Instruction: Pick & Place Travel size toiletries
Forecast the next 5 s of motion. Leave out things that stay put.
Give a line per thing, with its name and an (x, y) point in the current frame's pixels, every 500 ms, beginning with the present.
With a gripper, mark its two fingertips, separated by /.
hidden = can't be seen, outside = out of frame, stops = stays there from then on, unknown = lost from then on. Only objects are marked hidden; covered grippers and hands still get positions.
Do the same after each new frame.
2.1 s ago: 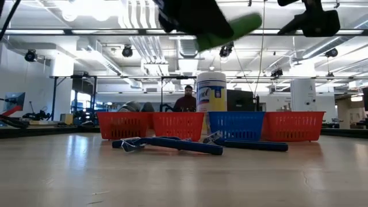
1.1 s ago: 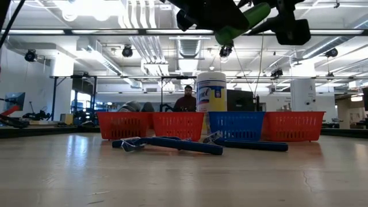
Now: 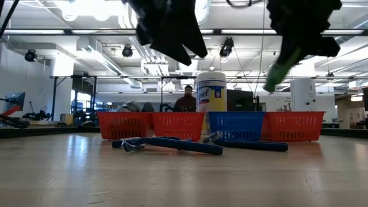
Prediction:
green toiletry tube: (283, 69) (279, 87) hidden hidden hidden hidden hidden hidden hidden hidden hidden
blue disposable razor: (151, 143) (151, 143) (151, 143) (151, 143) (151, 143) (151, 143) (151, 143) (151, 143) (159, 110) (164, 85) hidden
robot's left gripper: (189, 63)/(203, 55) (150, 65)/(162, 63) (127, 95)/(128, 99) (145, 117)/(132, 120) (173, 114)/(166, 114) (178, 131)/(171, 134) (176, 142)/(172, 145) (164, 151)/(161, 153) (168, 134)/(168, 134) (194, 35)/(194, 34) outside
robot's right gripper: (280, 64)/(285, 68) (277, 87)/(281, 86) (279, 105)/(288, 98) (272, 73)/(281, 74) (273, 73)/(282, 75) (273, 74)/(282, 75) (274, 74)/(282, 76) (274, 75)/(282, 76) (276, 74)/(284, 76) (263, 41)/(270, 52) outside/(222, 3)

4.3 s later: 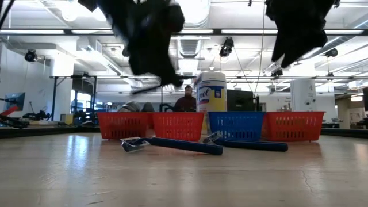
blue disposable razor: (164, 85) hidden hidden hidden (183, 6) hidden hidden hidden hidden hidden hidden
robot's left gripper: (179, 86)/(180, 85) outside outside outside outside (170, 75)/(171, 74) (187, 104)/(188, 103) (176, 115)/(181, 113) (195, 83)/(207, 76) (184, 99)/(177, 98) (173, 138)/(164, 143)
robot's right gripper: (273, 62)/(282, 68) outside/(241, 11) outside/(207, 14) outside/(186, 16) (190, 14)/(198, 33) (238, 35)/(250, 46) (242, 34)/(255, 46) (246, 40)/(257, 51) (248, 41)/(257, 50) (254, 42)/(262, 53) (255, 42)/(264, 54)

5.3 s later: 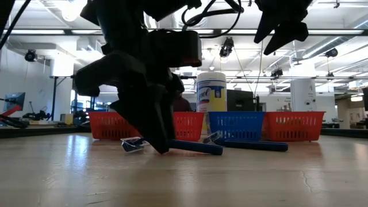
blue disposable razor: (171, 145) (181, 100) (182, 103) (180, 110) hidden hidden hidden hidden hidden hidden hidden
blue disposable razor: (246, 143) (246, 143) (246, 143) (246, 143) (246, 143) (246, 143) (246, 143) (244, 144) (242, 144) (233, 99) (205, 78)
robot's left gripper: (172, 147)/(166, 151) (190, 102)/(191, 102) (191, 95)/(192, 95) (179, 111)/(182, 110) (195, 92)/(205, 86) (260, 84)/(264, 82) (254, 125)/(247, 130) (244, 141)/(236, 146) (236, 150)/(233, 152) (242, 90)/(242, 90) (198, 79)/(198, 79)
robot's right gripper: (256, 43)/(265, 54) (265, 32)/(274, 43) (270, 33)/(281, 44) (272, 41)/(284, 51) (273, 41)/(283, 51) (277, 37)/(287, 48) (281, 38)/(292, 50) (281, 39)/(291, 50) (282, 41)/(291, 51) (283, 42)/(291, 51) (280, 41)/(290, 51)

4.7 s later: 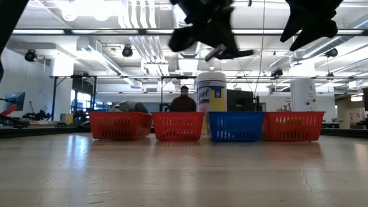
blue disposable razor: (228, 54) (190, 94) hidden hidden hidden hidden hidden hidden hidden hidden hidden
robot's left gripper: (232, 54)/(233, 54) (186, 102)/(186, 102) (177, 112)/(178, 112) (173, 117)/(181, 114) (200, 47)/(209, 39) (212, 13)/outside (169, 41)/(171, 33) (111, 53)/(116, 50) (102, 66)/(107, 64) (99, 67)/(104, 65) (73, 76)/(78, 73)
robot's right gripper: (281, 42)/(290, 51) (280, 41)/(290, 51) (280, 41)/(289, 50) (280, 42)/(289, 50) (283, 32)/(287, 47) outside/(261, 19) (222, 30)/(228, 42) (234, 46)/(242, 52) (238, 51)/(245, 55) (246, 59)/(251, 62) (276, 82)/(279, 83)

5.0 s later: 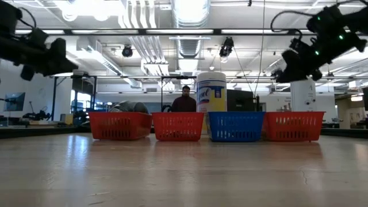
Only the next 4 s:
robot's left gripper: (73, 76)/(78, 73) (68, 83)/(74, 81) (70, 78)/(75, 76) stops
robot's right gripper: (276, 82)/(279, 83) (290, 106)/(290, 105) (303, 84)/(306, 83) (311, 75)/(316, 72) (310, 77)/(317, 73) stops

